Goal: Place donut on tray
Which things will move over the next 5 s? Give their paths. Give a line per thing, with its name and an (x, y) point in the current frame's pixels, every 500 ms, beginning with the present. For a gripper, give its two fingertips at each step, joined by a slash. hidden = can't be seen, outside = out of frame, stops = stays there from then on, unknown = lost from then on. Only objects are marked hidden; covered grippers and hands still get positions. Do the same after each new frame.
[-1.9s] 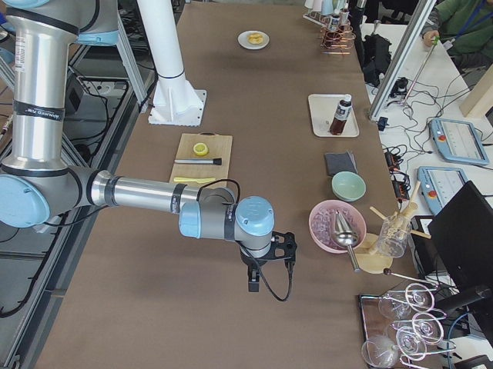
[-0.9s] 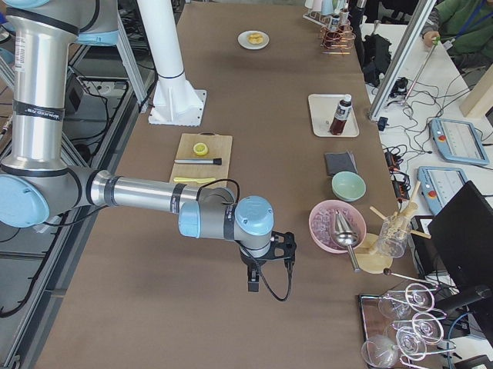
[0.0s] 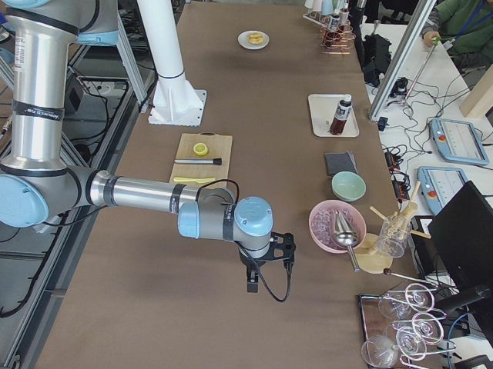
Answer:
robot's left gripper: outside outside outside outside outside/(276, 3) (271, 2)/(271, 5) (273, 2)/(272, 4) (271, 10)/(270, 13) (269, 19)/(268, 24) (264, 26)/(262, 31) (260, 31)/(259, 34)

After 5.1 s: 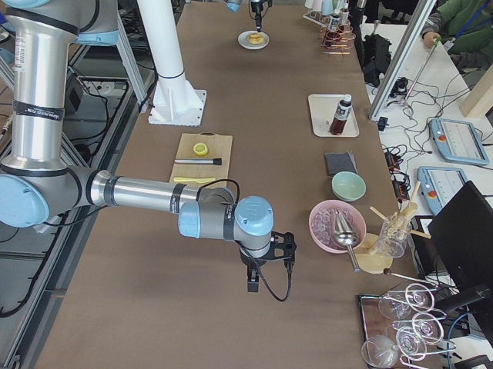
white plate: (253, 40) (253, 40) (253, 40) (253, 40) (253, 40) (255, 40) (274, 43) (290, 53) (306, 64) (318, 77) (327, 89)
golden donut: (256, 38) (256, 38) (256, 38) (256, 38) (256, 38) (258, 39) (276, 43) (292, 51) (307, 61) (318, 72) (327, 85)
robot's left gripper: (260, 31)/(259, 35) (256, 31)/(255, 34) (255, 32)/(254, 35) (256, 34)/(255, 35) (256, 35)/(256, 35) (255, 36)/(255, 36) (271, 39)/(271, 39) (294, 41)/(294, 41) (307, 51)/(307, 51) (310, 66)/(310, 66) (320, 77)/(320, 77)

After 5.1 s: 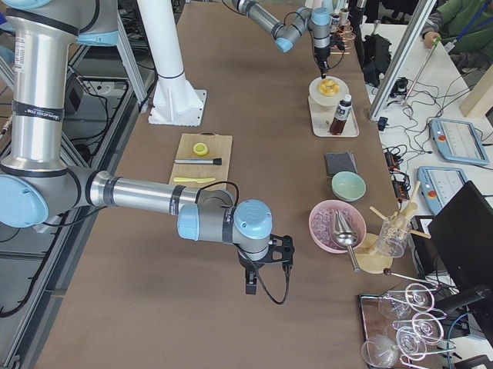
white plate: (329, 91) (332, 102) stops
golden donut: (329, 87) (332, 97) (331, 100) stops
robot's left gripper: (321, 78)/(322, 79) (326, 89)/(326, 89) (327, 91)/(327, 91) (321, 79)/(324, 86) (300, 58)/(304, 66) (286, 30)/(287, 39) (283, 5)/(282, 15) outside/(281, 2) outside/(277, 4) outside outside

